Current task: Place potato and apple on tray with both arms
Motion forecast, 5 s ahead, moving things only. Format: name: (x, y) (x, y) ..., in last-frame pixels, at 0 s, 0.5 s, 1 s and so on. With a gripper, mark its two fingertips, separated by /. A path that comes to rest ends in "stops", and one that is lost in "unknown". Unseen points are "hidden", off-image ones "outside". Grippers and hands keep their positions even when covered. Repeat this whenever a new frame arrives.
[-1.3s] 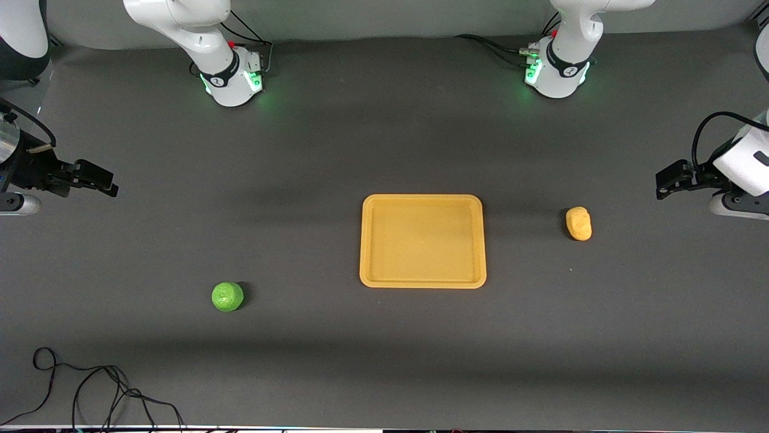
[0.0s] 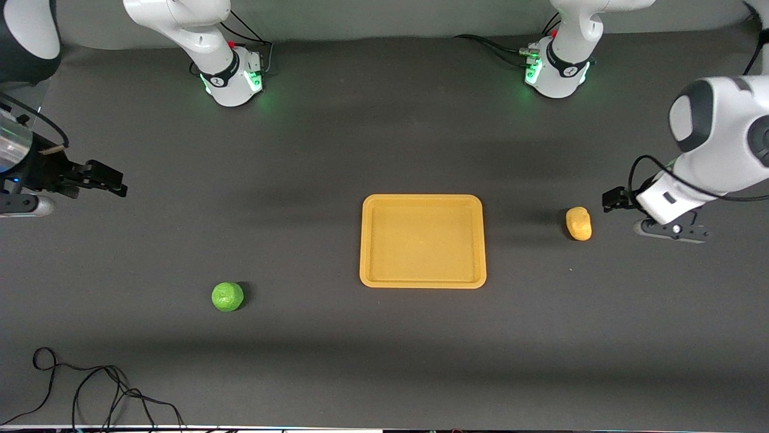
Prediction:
green apple: (227, 296) (227, 296) (227, 296) (227, 296) (227, 296) (224, 297) (205, 290) (171, 241) (159, 201) hidden hidden
yellow potato: (579, 223) (579, 223) (574, 230) (540, 237) (475, 237) (465, 241) (459, 245) stops
robot's left gripper: (606, 209)/(645, 214) (573, 223)/(605, 227) (570, 224)/(590, 226) (519, 244)/(539, 245) (466, 237)/(485, 239) (457, 236)/(477, 239) (453, 236)/(476, 238) (488, 239)/(523, 241) (594, 238)/(638, 241) (650, 196)/(701, 201) (652, 190)/(702, 196)
robot's right gripper: (82, 194)/(126, 193) (110, 225)/(156, 219) (149, 278)/(192, 272) (190, 303)/(226, 299) (209, 295)/(241, 292) (217, 298)/(242, 296) (198, 298)/(223, 295) (149, 233)/(179, 229) (162, 203)/(191, 200) (287, 203)/(317, 202) (396, 193)/(423, 196)

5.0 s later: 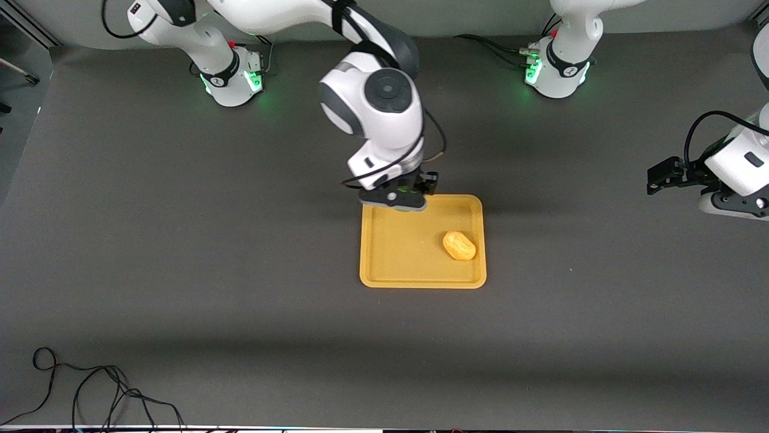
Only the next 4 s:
robot's left gripper: (651, 190)/(701, 196) (684, 185)/(736, 190) (666, 181)/(717, 188) (668, 180)/(719, 187) (666, 181)/(716, 188) (674, 181)/(725, 187) (675, 180)/(726, 186) (675, 183)/(726, 189) (668, 184)/(719, 189)
robot's right gripper: (392, 194)/(419, 197) (397, 224)/(421, 227) (397, 238)/(420, 242) (391, 238)/(423, 242) (385, 219)/(422, 225) (302, 208)/(345, 213) (171, 199)/(215, 201) (91, 195)/(135, 196) (74, 191)/(119, 192)

